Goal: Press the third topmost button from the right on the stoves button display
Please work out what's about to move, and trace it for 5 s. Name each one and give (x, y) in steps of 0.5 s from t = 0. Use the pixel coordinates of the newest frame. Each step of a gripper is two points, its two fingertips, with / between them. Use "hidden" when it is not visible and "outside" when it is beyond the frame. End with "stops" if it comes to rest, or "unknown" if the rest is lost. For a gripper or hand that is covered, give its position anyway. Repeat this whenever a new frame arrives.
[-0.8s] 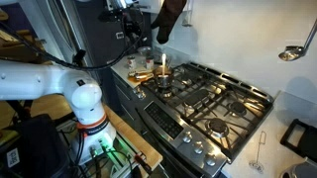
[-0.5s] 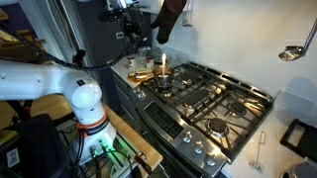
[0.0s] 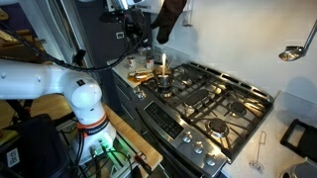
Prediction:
gripper: (148, 48)/(137, 46) (154, 73)/(144, 67) (159, 95)/(150, 87) (160, 104)/(152, 95) (160, 107)/(151, 98) (158, 120)/(153, 114) (159, 125)/(158, 124) (161, 127)/(161, 127) stops

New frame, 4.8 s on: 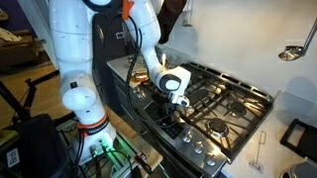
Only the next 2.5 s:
gripper: (162, 127)/(162, 127) (163, 127)/(163, 127) (163, 127)/(163, 127) (163, 127)/(163, 127) (162, 123)/(161, 122) (163, 112)/(161, 110)

